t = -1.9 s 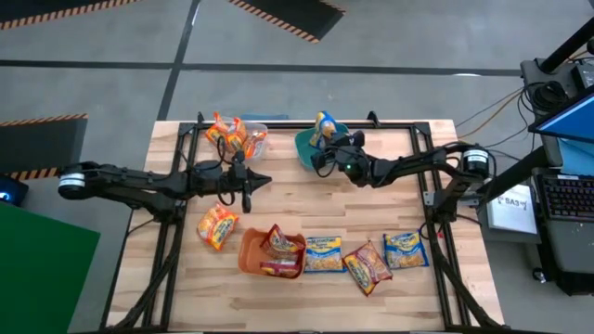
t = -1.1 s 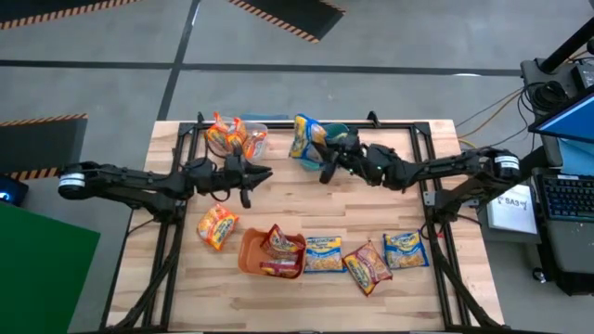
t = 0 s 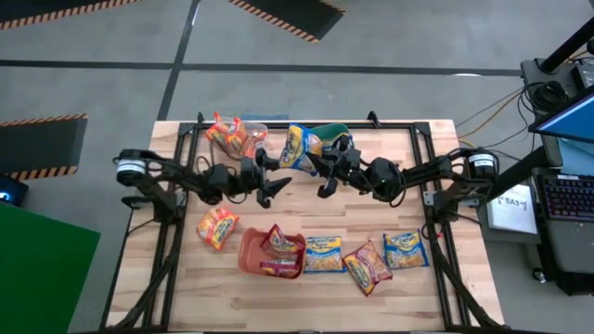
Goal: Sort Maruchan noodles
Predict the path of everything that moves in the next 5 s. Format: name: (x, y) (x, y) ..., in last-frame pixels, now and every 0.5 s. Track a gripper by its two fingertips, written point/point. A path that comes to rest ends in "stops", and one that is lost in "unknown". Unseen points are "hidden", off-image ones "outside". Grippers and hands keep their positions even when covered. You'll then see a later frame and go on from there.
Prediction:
blue and yellow noodle packet: (301, 149) (301, 149) (300, 151) (296, 156) (293, 161) (291, 167) (291, 173) (291, 178) stops
robot's left gripper: (290, 163)/(291, 178) (299, 158)/(301, 172) (300, 162)/(301, 167) (299, 166)/(299, 169) (290, 174)/(290, 176) (288, 179)/(288, 182) (289, 183)/(289, 186) (288, 195)/(287, 197) (288, 196)/(287, 199) (289, 195)/(288, 198) (290, 187)/(290, 192)
robot's right gripper: (308, 151)/(308, 150) (307, 153)/(307, 152) (305, 155)/(305, 154) (302, 159)/(304, 153) (304, 164)/(307, 154) (311, 166)/(316, 154) (312, 179)/(314, 162) (311, 166)/(315, 150) (303, 178)/(303, 163) (294, 185)/(293, 174) (294, 180)/(294, 177)

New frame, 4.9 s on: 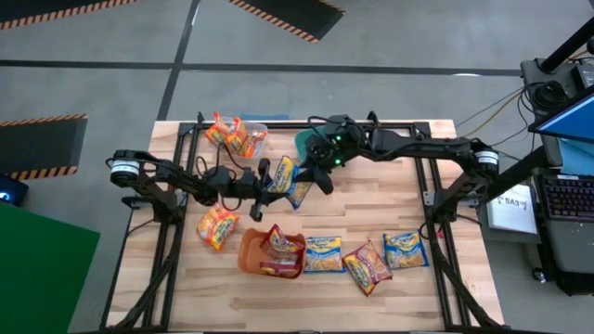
blue and yellow noodle packet: (290, 183) (292, 180) (320, 150) (324, 141) (313, 146) (305, 148) stops
dark red noodle packet: (368, 268) (368, 268) (368, 268) (368, 268) (368, 268) (368, 268) (368, 268) (368, 268) (368, 268) (367, 268) (358, 234)
robot's left gripper: (290, 189)/(290, 192) (290, 182)/(289, 194) (281, 168)/(282, 182) (280, 163)/(282, 177) (280, 163)/(282, 177) (280, 164)/(282, 176) (281, 165)/(282, 177) (281, 168)/(282, 180) (283, 176)/(281, 190) stops
robot's right gripper: (294, 181)/(294, 177) (297, 179)/(297, 177) (320, 142)/(322, 140) (317, 139)/(319, 137) (308, 147)/(312, 143) (292, 150)/(299, 143) (300, 157)/(305, 149) (319, 224)/(318, 216) (359, 255)/(359, 249) (376, 272)/(375, 271) (355, 226)/(355, 226)

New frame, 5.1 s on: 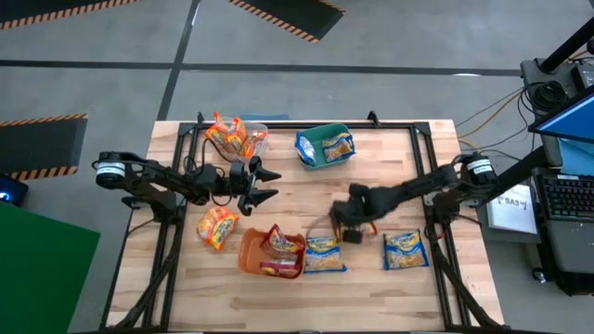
dark red noodle packet: (355, 225) (352, 221) (350, 222) (350, 221) (345, 218) (327, 192) (323, 187) stops
robot's left gripper: (281, 177)/(278, 191) (294, 178)/(294, 191) (304, 176)/(304, 190) (303, 177)/(304, 190) (304, 177)/(304, 190) (299, 184)/(300, 196) (299, 182)/(301, 193) (313, 184)/(316, 196) (314, 190)/(314, 190) stops
robot's right gripper: (347, 217)/(347, 217) (340, 204)/(340, 204) (360, 229)/(360, 229) (338, 215)/(338, 215) (348, 225)/(348, 225) (328, 200)/(328, 200) (340, 195)/(340, 195) (345, 182)/(346, 181) (342, 186)/(349, 183) (338, 188)/(346, 184) (325, 188)/(330, 184)

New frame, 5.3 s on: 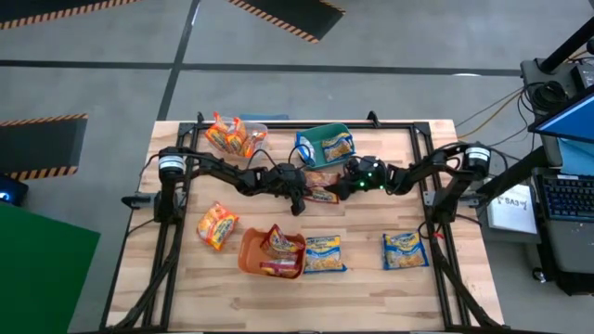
dark red noodle packet: (321, 187) (319, 186) (316, 187) (312, 190) (311, 191) (312, 193) (312, 193) (312, 193) (312, 191) (293, 202) (270, 218)
robot's left gripper: (312, 193)/(312, 193) (312, 193)/(312, 193) (313, 193)/(313, 193) (316, 193)/(316, 193) (308, 177)/(308, 184) (308, 180)/(309, 194) (308, 183)/(309, 192) (308, 186)/(309, 190) (308, 187)/(308, 189) (304, 189)/(304, 191) (279, 213)/(279, 216)
robot's right gripper: (323, 188)/(328, 183) (317, 187)/(322, 182) (319, 185)/(320, 184) (317, 183)/(317, 183) (314, 189)/(314, 189) (315, 190)/(315, 190) (315, 190)/(315, 190) (315, 190)/(315, 190) (315, 192)/(315, 187) (323, 185)/(324, 173) (334, 160)/(339, 145)

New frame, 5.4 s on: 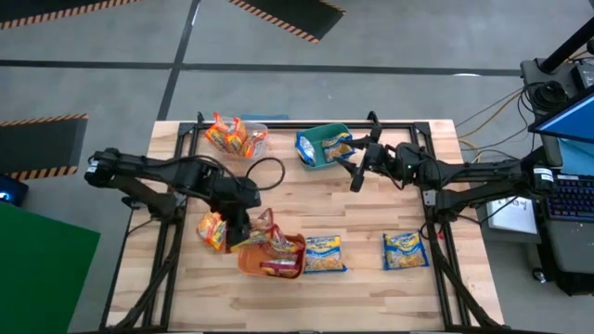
dark red noodle packet: (251, 230) (234, 243) (239, 249) (243, 254) (246, 255) (248, 257) stops
robot's left gripper: (251, 226)/(251, 228) (236, 237)/(237, 238) (241, 242)/(243, 243) (247, 251)/(249, 252) (247, 242)/(250, 246) (242, 228)/(244, 234) (252, 229)/(253, 230) (258, 229)/(258, 229) (262, 233)/(262, 233) (256, 232)/(256, 232) (264, 243)/(264, 243)

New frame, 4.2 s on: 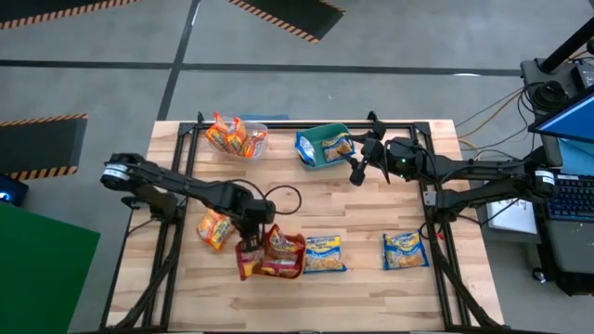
blue and yellow noodle packet: (324, 254) (324, 254) (324, 254) (324, 254) (324, 254) (324, 254) (323, 255) (322, 249) (320, 233) (330, 210) (331, 209)
robot's left gripper: (255, 233)/(255, 233) (260, 241)/(260, 241) (262, 243)/(262, 243) (261, 224)/(261, 224) (283, 197)/(283, 197) (286, 193)/(286, 193) (286, 199)/(286, 199) (285, 214)/(285, 214) (286, 213)/(286, 213) (293, 201)/(293, 201) (310, 184)/(310, 184)
robot's right gripper: (338, 151)/(344, 137) (338, 151)/(344, 137) (338, 151)/(344, 137) (336, 162)/(340, 149) (340, 201)/(340, 194) (334, 238)/(336, 232) (332, 257)/(332, 248) (324, 257)/(324, 248) (326, 236)/(326, 228) (332, 207)/(332, 199) (331, 192)/(332, 184)

